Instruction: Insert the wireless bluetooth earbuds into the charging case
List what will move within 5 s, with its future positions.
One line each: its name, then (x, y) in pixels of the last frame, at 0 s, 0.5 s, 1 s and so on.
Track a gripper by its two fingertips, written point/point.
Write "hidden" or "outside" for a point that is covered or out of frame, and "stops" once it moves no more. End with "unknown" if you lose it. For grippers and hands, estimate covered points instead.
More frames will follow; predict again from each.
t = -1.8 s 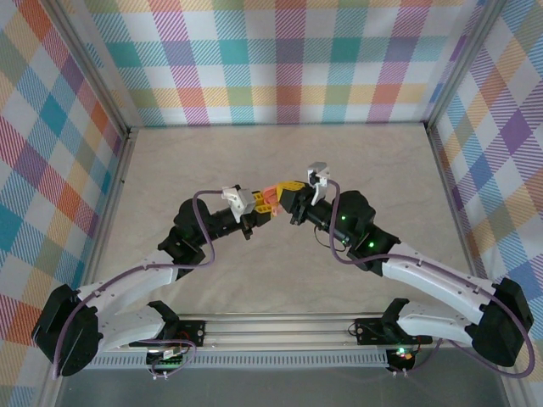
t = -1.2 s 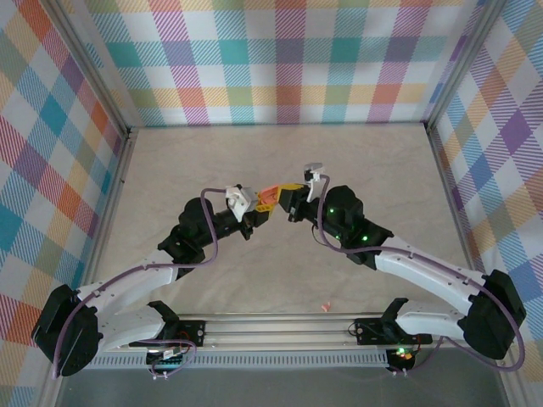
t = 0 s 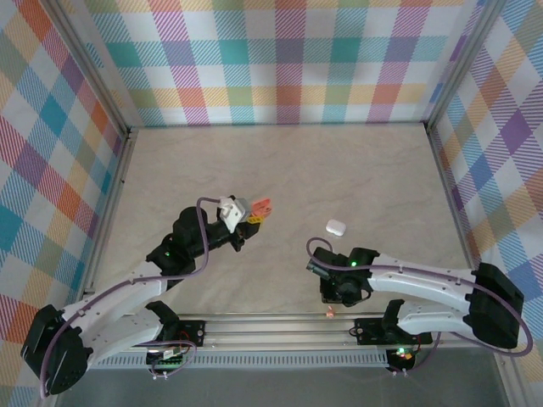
pink charging case: (260, 209) (256, 213) (258, 214) (257, 214) (256, 215) (255, 219) (254, 222) (254, 224) (253, 224) (252, 224) (260, 229)
pink earbud: (330, 312) (330, 312) (330, 313) (320, 304) (311, 296) (309, 286) (307, 276) (306, 270) (305, 270) (305, 270) hidden
robot's left gripper: (260, 213)/(263, 216) (256, 218)/(259, 222) (257, 219)/(259, 222) (256, 219)/(259, 222) (254, 218)/(257, 222) (242, 220)/(246, 224) (249, 226)/(252, 230) (253, 228)/(255, 232) (252, 227)/(255, 231) (251, 227)/(253, 232) (256, 234)/(258, 239)
robot's right gripper: (328, 297)/(337, 297) (325, 302)/(334, 301) (328, 307)/(336, 306) (329, 307)/(330, 306) (309, 281)/(310, 281) (300, 256)/(309, 250) (316, 266)/(328, 270) (308, 267)/(317, 274) (306, 267)/(313, 273) (305, 263)/(306, 264) (305, 234)/(307, 234)

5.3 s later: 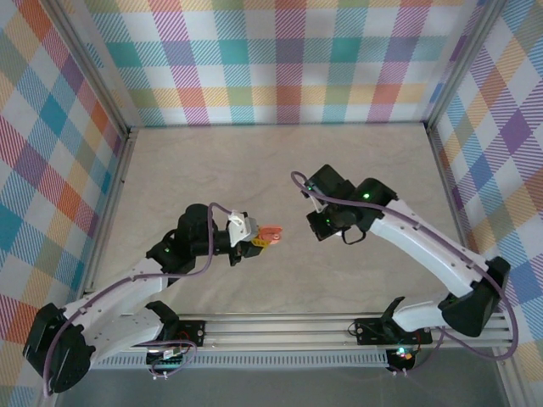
robot's left gripper: (267, 237)/(268, 242) (276, 240)/(277, 244) (279, 236)/(279, 241) (278, 236)/(278, 241) (277, 236)/(278, 241) (277, 236)/(277, 240) (276, 234)/(276, 239) (276, 234)/(276, 238) (276, 232)/(277, 237) stops
robot's right gripper: (318, 224)/(320, 223) (300, 225)/(302, 223) (287, 234)/(288, 232) (284, 232)/(284, 230) (280, 232)/(280, 230) (276, 231)/(277, 229) (276, 229)/(277, 226) (279, 229)/(284, 217) (290, 218)/(297, 210) (280, 223)/(285, 219) (275, 225)/(281, 221)

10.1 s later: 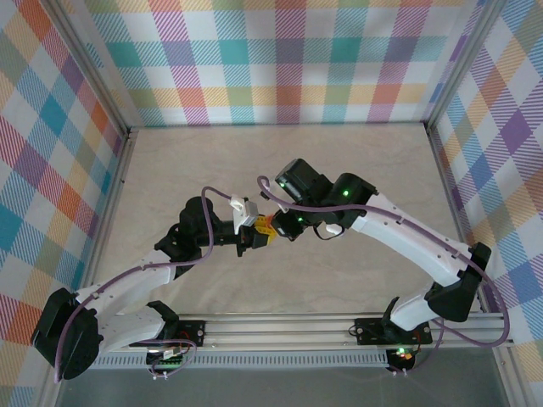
pink charging case: (275, 223) (272, 218) (272, 218) (272, 217) (272, 217) (272, 218) (272, 218) (272, 217) (269, 210) (265, 201) (262, 188)
robot's left gripper: (276, 227)/(277, 231) (275, 221)/(277, 226) (274, 218)/(276, 222) (274, 221)/(276, 226) (275, 221)/(277, 225) (275, 223)/(277, 227) (275, 224)/(276, 228) (274, 222)/(276, 226) (273, 212)/(274, 217) (266, 203)/(269, 207) (267, 193)/(270, 196)
robot's right gripper: (277, 225)/(280, 222) (277, 211)/(277, 211) (273, 209)/(282, 203) (275, 221)/(282, 210) (276, 227)/(282, 216) (277, 225)/(281, 218) (276, 221)/(278, 219) (276, 216)/(277, 215) (276, 204)/(277, 203) (274, 185)/(275, 185) (261, 177)/(262, 177)

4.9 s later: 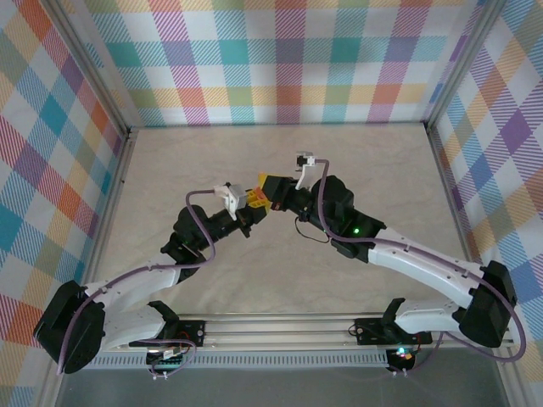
pink charging case: (262, 190) (261, 182) (262, 182) (263, 183) (263, 188) (263, 197) (262, 204) stops
robot's left gripper: (267, 195)/(270, 198) (264, 189)/(268, 192) (264, 188)/(267, 192) (265, 189)/(268, 192) (265, 190)/(268, 194) (263, 201)/(265, 204) (265, 208)/(267, 212) stops
robot's right gripper: (262, 177)/(263, 177) (259, 177)/(261, 178) (258, 178)/(261, 178) (257, 179)/(263, 180) (265, 177)/(274, 178) (266, 186)/(272, 183) (263, 212)/(271, 209) (258, 215)/(266, 211) (257, 212)/(264, 209) (257, 212)/(261, 210) (265, 207)/(266, 207)

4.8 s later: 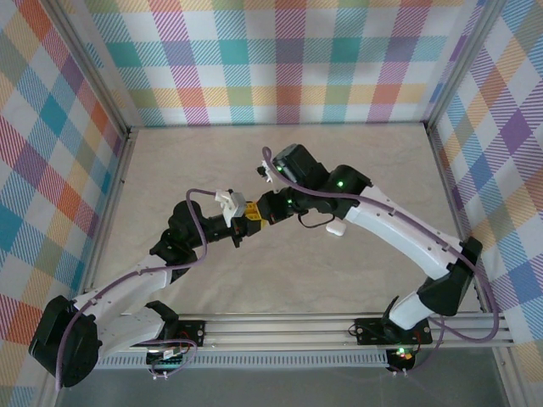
pink charging case: (261, 208) (261, 205) (260, 203) (259, 201) (259, 201) (261, 203) (267, 206) (271, 204) (275, 197) (277, 188) (277, 186)
robot's left gripper: (265, 210)/(267, 214) (264, 209)/(266, 213) (262, 206)/(264, 210) (261, 205)/(263, 210) (261, 205)/(263, 209) (261, 206)/(263, 210) (266, 211)/(268, 215) (271, 211)/(272, 215) (274, 196)/(275, 200) (277, 190)/(277, 193) (277, 188)/(278, 190)
robot's right gripper: (261, 209)/(262, 209) (267, 204)/(267, 204) (258, 202)/(258, 202) (259, 204)/(259, 204) (264, 203)/(266, 204) (267, 197)/(277, 195) (273, 182)/(282, 182) (274, 203)/(282, 202) (289, 203)/(298, 202) (284, 196)/(288, 192) (284, 192)/(284, 191)

